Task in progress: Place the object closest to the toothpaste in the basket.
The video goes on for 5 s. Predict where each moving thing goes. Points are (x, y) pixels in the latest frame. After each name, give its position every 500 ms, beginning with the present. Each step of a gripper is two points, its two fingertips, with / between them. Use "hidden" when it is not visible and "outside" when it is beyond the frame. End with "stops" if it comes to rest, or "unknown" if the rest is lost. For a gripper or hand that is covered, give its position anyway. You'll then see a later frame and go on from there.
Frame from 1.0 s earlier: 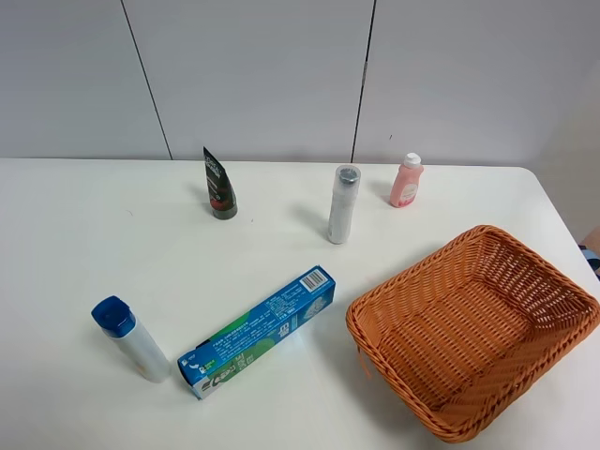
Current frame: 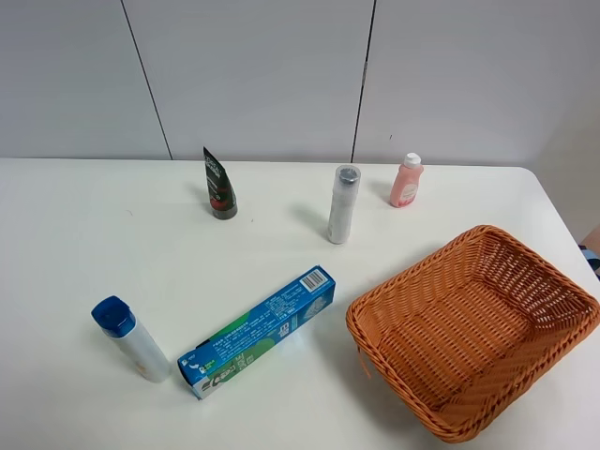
black robot gripper: outside (43, 190)/(0, 219) (35, 264)/(0, 298) (69, 295)/(0, 329) (96, 286)/(0, 317) (114, 271)/(29, 307) (133, 285)/(48, 325) (151, 299)/(67, 343) (163, 310)/(80, 357) (167, 314)/(90, 361) (164, 320)/(97, 361)

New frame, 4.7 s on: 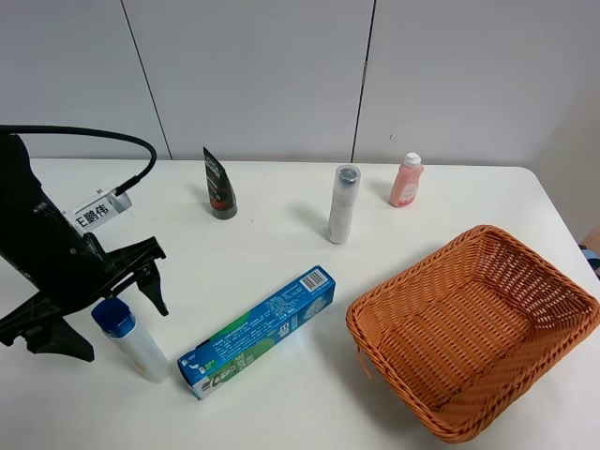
white shampoo bottle with blue cap: (132, 340) (132, 340) (133, 341) (137, 295) (172, 202) (322, 199) (407, 276) (410, 283) (400, 295) stops
black robot gripper: (167, 315)/(93, 360) (162, 322)/(99, 361) (154, 330)/(108, 360) (149, 291)/(115, 310) (173, 202)/(144, 212) (317, 198)/(303, 191) (418, 282)/(405, 264) (440, 285)/(422, 276) (442, 251)/(412, 265) outside outside

